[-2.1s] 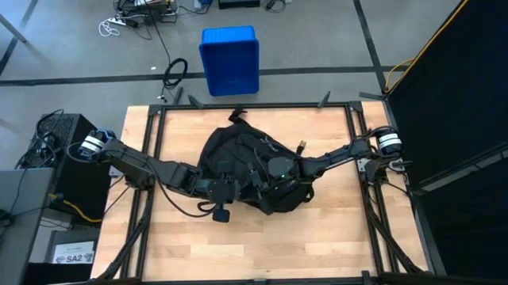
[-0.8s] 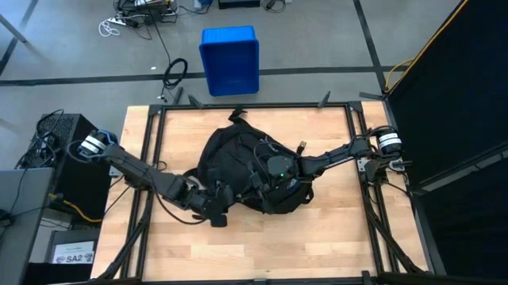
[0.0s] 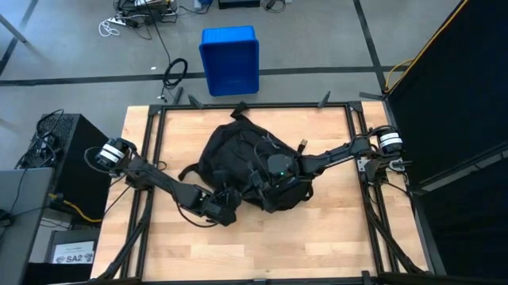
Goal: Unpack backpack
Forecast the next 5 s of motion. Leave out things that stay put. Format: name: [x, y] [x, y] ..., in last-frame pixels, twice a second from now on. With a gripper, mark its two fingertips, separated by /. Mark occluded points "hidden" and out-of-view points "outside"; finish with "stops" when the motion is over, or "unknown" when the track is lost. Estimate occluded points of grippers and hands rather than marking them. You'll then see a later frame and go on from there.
black backpack: [253, 164] [251, 160] [249, 157] [249, 156] [255, 156] [257, 153] [258, 149] [257, 148] [257, 149] [256, 151] [257, 154]
robot's left gripper: [240, 185]/[241, 195] [237, 186]/[237, 186] [238, 185]/[238, 185] [240, 180]/[240, 180] [241, 174]/[241, 174] [245, 171]/[245, 171] [252, 176]/[252, 176] [253, 176]/[253, 176] [251, 177]/[251, 177] [247, 179]/[248, 179] [247, 183]/[247, 183]
robot's right gripper: [239, 198]/[239, 198] [251, 216]/[251, 216] [258, 220]/[258, 219] [267, 207]/[267, 206] [272, 229]/[269, 225] [277, 219]/[277, 217] [263, 194]/[264, 190] [260, 189]/[262, 183] [261, 189]/[261, 189] [267, 202]/[267, 202] [275, 197]/[275, 197]

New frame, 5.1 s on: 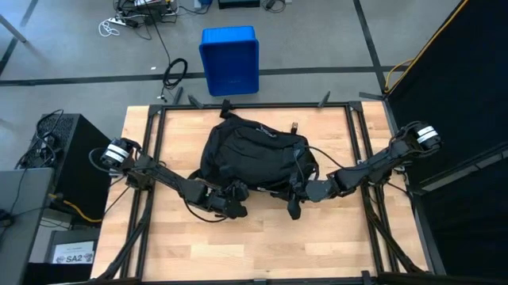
black backpack: [257, 155] [260, 157] [260, 162] [261, 163] [261, 163] [262, 163] [269, 163] [270, 165] [269, 166] [268, 165] [264, 165]
robot's left gripper: [248, 183]/[248, 183] [251, 190]/[251, 190] [255, 193]/[255, 195] [259, 188]/[261, 200] [258, 190]/[261, 199] [262, 192]/[263, 192] [246, 189]/[246, 189] [244, 190]/[244, 190] [277, 198]/[279, 207] [278, 183]/[281, 197] [276, 192]/[276, 192]
robot's right gripper: [276, 198]/[276, 198] [284, 187]/[284, 187] [282, 188]/[282, 188] [280, 190]/[280, 190] [280, 192]/[280, 192] [282, 199]/[282, 199] [298, 195]/[298, 195] [295, 188]/[295, 188] [282, 189]/[282, 189] [282, 190]/[282, 190] [284, 198]/[284, 198]

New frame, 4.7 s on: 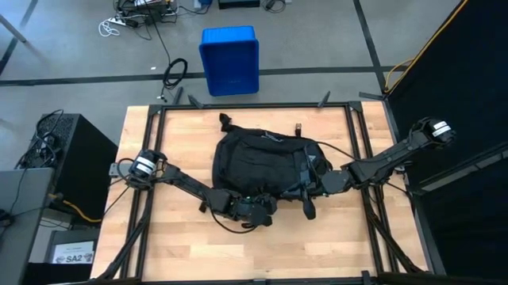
black backpack: [268, 165] [261, 165] [247, 165] [240, 167] [241, 165] [242, 165] [242, 165] [242, 165] [242, 165] [242, 166] [234, 167]
robot's left gripper: [277, 186]/[279, 196] [267, 193]/[267, 193] [253, 194]/[253, 194] [255, 193]/[256, 193] [256, 190]/[256, 190] [257, 190]/[257, 190] [257, 190]/[257, 190] [257, 190]/[257, 190] [257, 190]/[257, 190] [256, 192]/[256, 192] [239, 197]/[239, 197]
robot's right gripper: [282, 194]/[282, 194] [292, 201]/[292, 201] [315, 189]/[315, 189] [295, 208]/[295, 208] [282, 213]/[280, 207] [277, 206]/[276, 198] [272, 205]/[271, 201] [273, 200]/[273, 198] [275, 194]/[275, 194] [282, 191]/[282, 191] [292, 178]/[292, 178]

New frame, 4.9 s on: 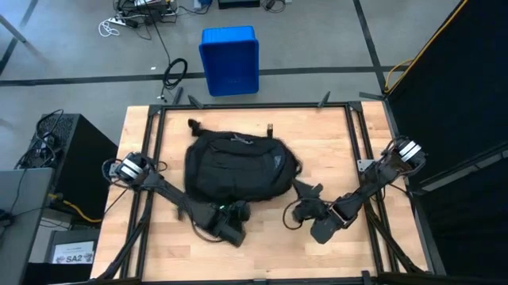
black backpack: [239, 167] [222, 168] [230, 166] [233, 167] [233, 169] [233, 171] [234, 172] [235, 173] [236, 175] [235, 178] [230, 182]
robot's left gripper: [245, 196]/[245, 196] [237, 194]/[237, 194] [247, 192]/[247, 192] [250, 192]/[250, 193] [249, 192]/[251, 198] [255, 216]/[256, 226] [254, 207]/[256, 216] [251, 204]/[253, 212] [255, 204]/[258, 213] [257, 204]/[258, 210] [251, 212]/[251, 212]
robot's right gripper: [290, 181]/[290, 181] [281, 199]/[281, 199] [271, 208]/[271, 201] [263, 208]/[263, 197] [263, 204]/[263, 203] [262, 202]/[262, 202] [264, 213]/[264, 213] [265, 217]/[265, 217] [271, 226]/[271, 226] [272, 224]/[272, 224] [275, 217]/[275, 217]

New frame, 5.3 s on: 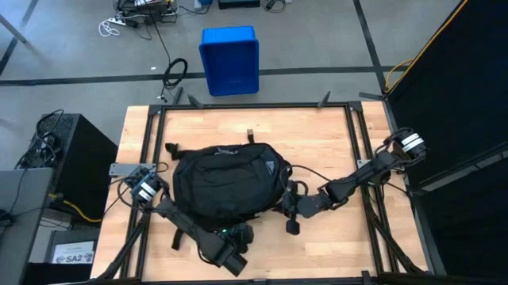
robot's left gripper: [244, 218]/[244, 218] [242, 219]/[242, 219] [251, 224]/[251, 226] [263, 221]/[265, 228] [262, 214]/[264, 222] [259, 216]/[260, 220] [262, 221]/[262, 221] [255, 228]/[255, 228] [266, 217]/[266, 218] [266, 199]/[269, 208] [265, 195]/[269, 205]
robot's right gripper: [272, 209]/[272, 209] [279, 201]/[279, 201] [275, 206]/[275, 206] [275, 207]/[275, 207] [275, 207]/[275, 207] [275, 208]/[275, 208] [274, 206]/[274, 206] [280, 195]/[280, 195] [279, 200]/[279, 200] stops

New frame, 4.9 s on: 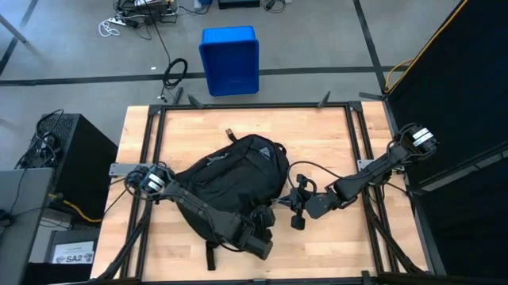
black backpack: [232, 186] [232, 186] [232, 186] [228, 192] [225, 199] [225, 199] [227, 197] [229, 196] [232, 194] [238, 190] [240, 193]
robot's left gripper: [265, 196]/[269, 206] [263, 187]/[268, 196] [265, 194]/[266, 196] [250, 221]/[250, 221] [248, 221]/[248, 221] [268, 228]/[270, 238] [259, 217]/[263, 227] [260, 209]/[264, 219] [263, 205]/[267, 214] [263, 213]/[263, 214] [243, 227]/[243, 227]
robot's right gripper: [279, 201]/[279, 201] [279, 201]/[279, 201] [279, 201]/[279, 201] [280, 200]/[280, 200] [278, 207]/[278, 207] [278, 207]/[278, 207] [278, 208]/[278, 208] [277, 217]/[277, 217] [278, 223]/[278, 223] [281, 227]/[281, 227] [284, 222]/[284, 222]

